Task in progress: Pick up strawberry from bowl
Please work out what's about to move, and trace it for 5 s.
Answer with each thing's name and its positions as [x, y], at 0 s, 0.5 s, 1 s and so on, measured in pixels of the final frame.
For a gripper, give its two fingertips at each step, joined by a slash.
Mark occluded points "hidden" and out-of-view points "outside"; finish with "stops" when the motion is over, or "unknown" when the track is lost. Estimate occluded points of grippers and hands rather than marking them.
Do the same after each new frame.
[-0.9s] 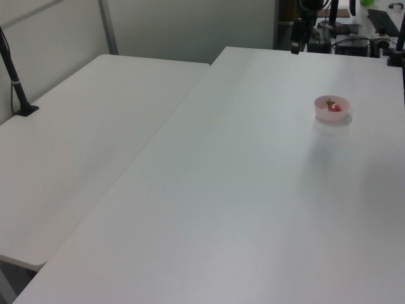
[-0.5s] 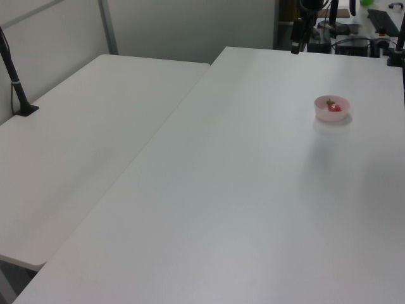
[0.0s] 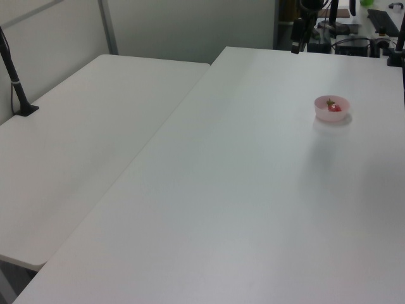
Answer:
red strawberry: [333, 107] [333, 107] [333, 107] [333, 107] [333, 107] [333, 107] [333, 107] [333, 108] [333, 101] [350, 75] [361, 77]
gripper: [305, 44]/[296, 54] [312, 42]/[310, 53] [333, 41]/[332, 54] [345, 70]/[342, 79] [340, 89]/[334, 98] [336, 97]/[330, 106] [337, 104]/[329, 112] [338, 111]/[334, 116] [337, 104]/[333, 109] [351, 72]/[349, 76] [367, 75]/[367, 80]

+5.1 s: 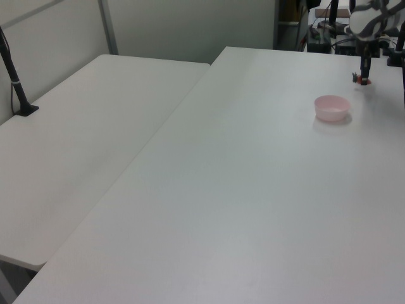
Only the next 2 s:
gripper: [365, 80]/[365, 84] [363, 77]/[362, 87] [355, 37]/[345, 43] [338, 30]/[327, 37] [305, 48]/[297, 57]

